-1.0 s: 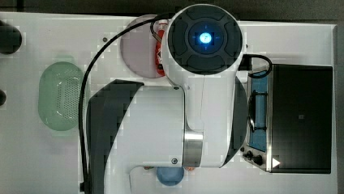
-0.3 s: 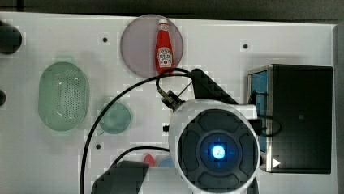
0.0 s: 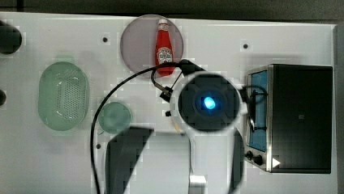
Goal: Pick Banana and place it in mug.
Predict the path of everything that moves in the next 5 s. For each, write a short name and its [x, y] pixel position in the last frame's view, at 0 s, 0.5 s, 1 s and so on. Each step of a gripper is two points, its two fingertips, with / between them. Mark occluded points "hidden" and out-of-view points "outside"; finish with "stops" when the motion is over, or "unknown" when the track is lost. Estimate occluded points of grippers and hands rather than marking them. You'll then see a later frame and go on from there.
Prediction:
peeled yellow banana: [182, 117] hidden hidden hidden hidden [186, 114] [190, 112] hidden [110, 126] [109, 123] hidden
gripper: [204, 117]/[174, 100] [193, 109]/[167, 108] [189, 108]/[167, 113] [188, 107]/[168, 115] [186, 117]/[176, 120] [194, 111]/[185, 114] [206, 104]/[193, 106] [159, 112]/[146, 113] [103, 128]/[93, 127] [106, 122]/[96, 119] [120, 129]/[98, 121]

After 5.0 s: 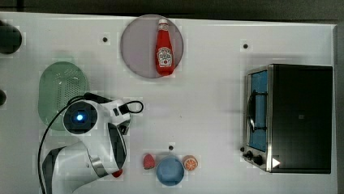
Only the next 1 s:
gripper: [120, 128]/[98, 121] [120, 118]/[95, 109] [159, 113]/[132, 95]

